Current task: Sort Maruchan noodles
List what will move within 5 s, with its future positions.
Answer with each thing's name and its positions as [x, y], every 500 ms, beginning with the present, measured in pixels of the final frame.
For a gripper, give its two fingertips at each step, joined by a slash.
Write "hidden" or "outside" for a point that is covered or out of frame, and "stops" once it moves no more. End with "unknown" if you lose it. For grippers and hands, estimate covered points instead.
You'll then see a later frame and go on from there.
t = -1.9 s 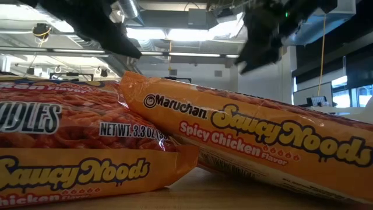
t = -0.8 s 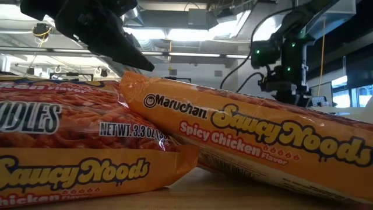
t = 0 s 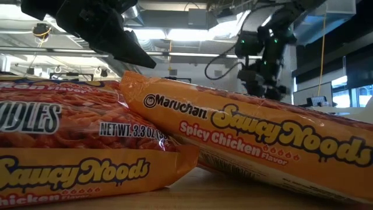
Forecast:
robot's right gripper: [250, 112]/[263, 116] [276, 115]/[286, 109] [275, 128]/[286, 126] [282, 105]/[288, 107] [239, 101]/[245, 110] [246, 119]/[253, 129] [246, 114]/[252, 131] [248, 117]/[253, 134] [248, 121]/[250, 128] [251, 116]/[252, 117] [279, 76]/[279, 76]

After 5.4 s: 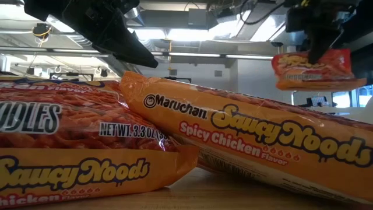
orange Saucy Noods packet: [315, 71] [342, 69] [346, 78] [342, 90] [338, 92] [330, 96] [326, 91] [327, 86] [323, 92] [329, 108] [328, 105]
robot's right gripper: [311, 64]/[310, 65] [342, 62]/[342, 63] [352, 69]/[351, 70] [343, 82]/[342, 82] [336, 83]/[336, 83] [327, 88]/[326, 88] [327, 93]/[326, 93] [327, 78]/[326, 78] [322, 83]/[322, 83] [330, 100]/[329, 99] [331, 99]/[330, 99]

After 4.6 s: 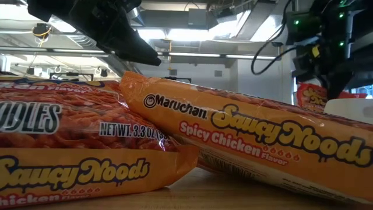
orange Saucy Noods packet: [330, 111] [328, 104] [328, 95] [329, 82] [332, 89] [331, 97] [329, 107] [332, 120] stops
robot's right gripper: [331, 102]/[330, 102] [331, 94]/[331, 94] [330, 85]/[330, 85] [329, 69]/[329, 69] [337, 76]/[337, 76] [331, 83]/[331, 83] [331, 83]/[331, 83] [330, 88]/[329, 87] [325, 94]/[320, 92] [327, 105]/[325, 104] [327, 109]/[327, 109]

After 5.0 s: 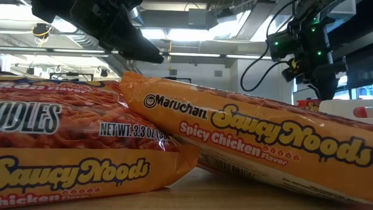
orange Saucy Noods packet: [333, 120] [331, 110] [331, 115] [331, 118] stops
orange Saucy Noods packet: [259, 139] [259, 139] [259, 139] [259, 139] [259, 139] [259, 139] [259, 139] [259, 139] [260, 139] [265, 139] [268, 139]
robot's left gripper: [164, 61]/[160, 55] [164, 61]/[160, 55] [164, 61]/[160, 55] [164, 61]/[160, 55] [165, 56]/[162, 49] [162, 48]/[156, 37] [137, 25]/[121, 3] [154, 46]/[128, 12] [192, 76]/[185, 59] [209, 71]/[208, 54] [227, 128]/[235, 124]
robot's right gripper: [327, 109]/[327, 109] [329, 94]/[329, 94] [329, 100]/[329, 100] [330, 98]/[330, 96] [267, 60]/[267, 68] [231, 28]/[229, 50] [233, 35]/[229, 72] [247, 77]/[245, 112] [249, 128]/[250, 141] [269, 114]/[272, 113] [271, 121]/[272, 122]

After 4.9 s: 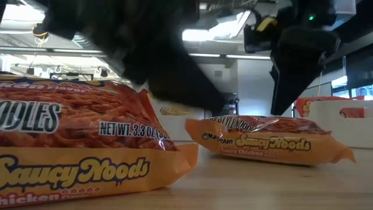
orange Saucy Noods packet: [268, 139] [270, 138] [270, 138] [269, 137] [263, 136] [268, 135] [270, 120] [271, 102] [277, 82] [302, 53] [328, 45]
robot's left gripper: [224, 107]/[230, 97] [225, 149]/[233, 151] [224, 149]/[232, 152] [224, 148]/[232, 151] [224, 147]/[233, 150] [225, 146]/[234, 149] [228, 143]/[238, 144] [221, 125]/[227, 124] [190, 112]/[189, 112] [190, 112]/[187, 111] [192, 110]/[190, 108]
robot's right gripper: [276, 115]/[275, 114] [273, 120]/[273, 134] [276, 93]/[279, 116] [265, 108]/[274, 134] [249, 110]/[257, 141] [250, 110]/[261, 143] [245, 114]/[254, 139] [248, 109]/[250, 119] [267, 64]/[267, 74] [289, 31]/[288, 38] [325, 36]/[324, 40]

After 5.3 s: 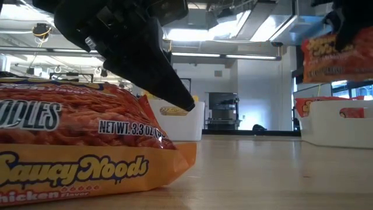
orange Saucy Noods packet: [345, 57] [342, 82] [339, 89] [338, 97] [342, 106] [343, 114] [342, 117] stops
robot's left gripper: [193, 109]/[192, 107] [194, 109]/[193, 106] [196, 107]/[195, 104] [196, 107]/[196, 104] [197, 106]/[196, 104] [200, 103]/[200, 100] [201, 102]/[201, 98] [182, 88]/[176, 81] [40, 57]/outside [62, 71]/[32, 35] [76, 113]/[63, 82]
robot's right gripper: [339, 48]/[336, 50] [336, 75]/[331, 74] [331, 86]/[327, 85] [333, 91]/[329, 91] [338, 106]/[335, 105] [339, 112]/[335, 110] [326, 104]/[321, 100] [303, 69]/[303, 75] outside outside/[225, 30] [244, 2]/[212, 73]

